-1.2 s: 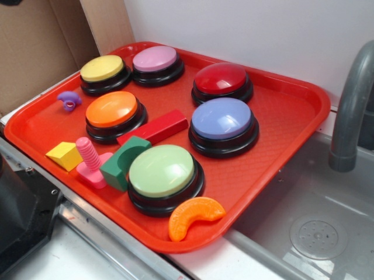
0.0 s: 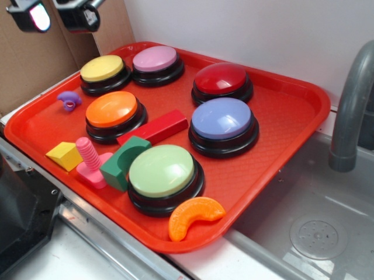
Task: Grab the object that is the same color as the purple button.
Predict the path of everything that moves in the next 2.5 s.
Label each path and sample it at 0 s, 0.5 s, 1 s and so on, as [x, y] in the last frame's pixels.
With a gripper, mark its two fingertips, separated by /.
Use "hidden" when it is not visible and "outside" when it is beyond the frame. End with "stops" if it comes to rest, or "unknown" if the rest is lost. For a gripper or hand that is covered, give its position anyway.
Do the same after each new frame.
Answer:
small purple toy duck: [70, 100] [70, 100] [70, 100] [70, 100] [69, 91] [69, 82]
robot's right gripper: [45, 33]/[85, 32] [50, 62]/[90, 56] [46, 93]/[85, 85] [52, 106]/[88, 99] [60, 107]/[85, 101] [66, 73]/[93, 71]

